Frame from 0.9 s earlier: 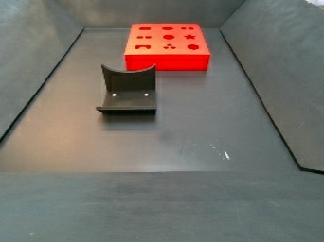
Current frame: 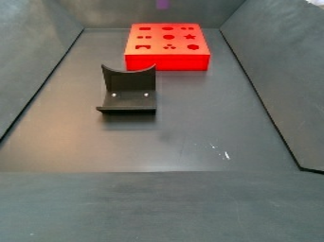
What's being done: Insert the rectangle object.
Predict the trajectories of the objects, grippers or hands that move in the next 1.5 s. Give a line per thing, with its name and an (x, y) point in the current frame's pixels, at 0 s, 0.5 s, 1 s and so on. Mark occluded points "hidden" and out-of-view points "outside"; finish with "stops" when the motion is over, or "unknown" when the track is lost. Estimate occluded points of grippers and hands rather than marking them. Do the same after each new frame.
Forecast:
purple rectangular peg: (162, 3) (154, 6) (147, 10) (144, 13)

